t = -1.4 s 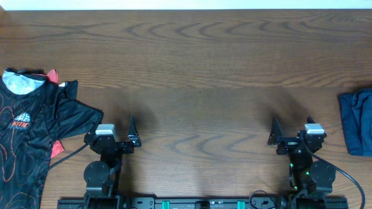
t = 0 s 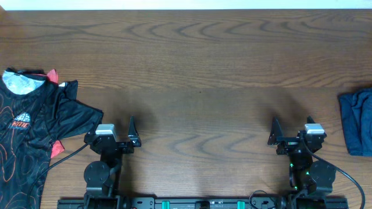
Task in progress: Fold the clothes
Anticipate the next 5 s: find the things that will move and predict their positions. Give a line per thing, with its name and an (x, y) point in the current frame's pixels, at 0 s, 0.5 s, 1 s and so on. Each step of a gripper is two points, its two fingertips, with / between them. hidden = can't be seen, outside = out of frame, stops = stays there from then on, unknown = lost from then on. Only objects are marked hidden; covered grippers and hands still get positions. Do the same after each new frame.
robot's left gripper: (102, 118)/(133, 117) (102, 118)/(133, 117) (102, 119)/(133, 118) (103, 107)/(133, 106) (109, 100)/(138, 99) (112, 98)/(141, 98) (96, 88)/(126, 84) (66, 90)/(95, 79) (61, 92)/(90, 81) (55, 93)/(85, 81) (58, 95)/(86, 84)

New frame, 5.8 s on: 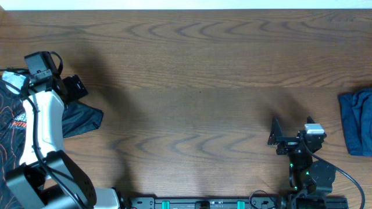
dark patterned cycling jersey: (30, 136) (30, 136) (30, 136) (30, 136) (30, 136) (30, 136) (30, 136) (30, 136) (30, 135) (32, 134) (48, 132)
robot's left gripper: (51, 103)/(78, 90) (55, 110)/(81, 98) (49, 111)/(74, 96) (46, 117)/(64, 101) (45, 119)/(63, 102) (42, 123)/(60, 105) (49, 125)/(65, 110) (55, 119)/(55, 119) (54, 118)/(54, 118) (41, 105)/(41, 105) (90, 79)/(90, 78)

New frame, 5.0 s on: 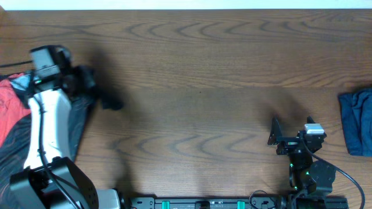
dark patterned cycling jersey: (48, 132) (83, 120) (119, 110) (153, 108) (167, 109) stops
robot's left gripper: (90, 79)/(90, 78) (129, 70)/(130, 70) (185, 73)/(185, 73) (229, 99)/(229, 99) (225, 99)/(246, 110) (197, 87)/(216, 93) (173, 113)/(187, 116) (144, 150)/(160, 148) (138, 163)/(153, 158) (134, 175)/(147, 165) (118, 171)/(125, 155)
robot's right gripper: (275, 117)/(307, 117) (275, 117)/(307, 117) (275, 117)/(307, 117) (275, 117)/(307, 117) (275, 117)/(306, 117) (273, 118)/(302, 122) (266, 109)/(294, 116) (256, 107)/(281, 111) (241, 115)/(264, 115) (228, 119)/(251, 118) (229, 123)/(252, 122)

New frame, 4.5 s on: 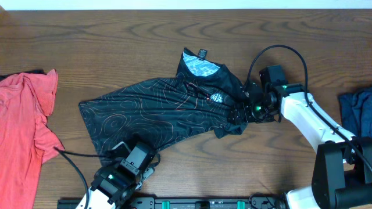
dark patterned cycling jersey: (167, 109) (167, 109) (167, 109) (167, 107) (167, 105) (167, 105) (167, 105) (167, 105) (167, 105) (167, 105) (170, 101)
robot's left gripper: (134, 175)/(147, 165) (118, 171)/(125, 155) (122, 166)/(128, 152) (130, 141)/(130, 140) (114, 136)/(114, 135) stops
robot's right gripper: (228, 119)/(251, 118) (229, 123)/(252, 122) (229, 125)/(252, 124) (230, 126)/(252, 125) (227, 117)/(248, 115) (228, 110)/(245, 110) (235, 107)/(235, 107) (225, 106)/(244, 108) (227, 102)/(240, 103) (225, 106)/(234, 107) (232, 103)/(232, 103)

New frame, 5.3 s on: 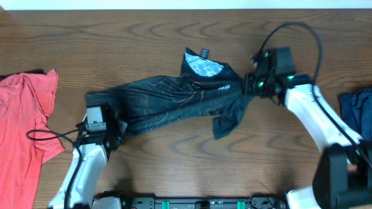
dark patterned cycling jersey: (173, 97) (186, 99) (190, 92) (195, 76) (199, 76) (195, 87) (197, 83) stops
robot's left gripper: (118, 128)/(119, 127) (112, 94)/(112, 93) (105, 77)/(106, 77) (82, 53)/(83, 53) (45, 51)/(46, 51) (64, 23)/(65, 23) (112, 25)/(112, 24) (120, 31)/(120, 30) (121, 18)/(121, 18) (129, 32)/(129, 32) (128, 51)/(129, 51)
robot's right gripper: (244, 81)/(244, 81) (258, 68)/(258, 68) (279, 35)/(279, 35) (310, 13)/(310, 13) (363, 15)/(363, 15) (330, 21)/(330, 21) (278, 23)/(278, 23) (268, 34)/(268, 34) (271, 21)/(271, 21) (270, 34)/(270, 34) (258, 68)/(258, 68)

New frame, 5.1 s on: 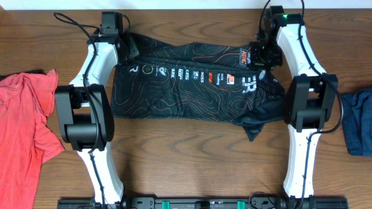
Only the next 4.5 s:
robot's left gripper: (128, 55)/(129, 54) (112, 65)/(134, 55) (100, 44)/(119, 37) (89, 53)/(103, 49) (99, 99)/(112, 94) (100, 99)/(113, 94) (105, 101)/(117, 97) stops
robot's right gripper: (257, 69)/(257, 69) (248, 64)/(267, 66) (268, 23)/(286, 25) (274, 24)/(295, 25) (233, 51)/(257, 49) (239, 114)/(258, 112) (239, 141)/(254, 142) (241, 149)/(254, 152) (251, 132)/(251, 133) (258, 141)/(258, 141)

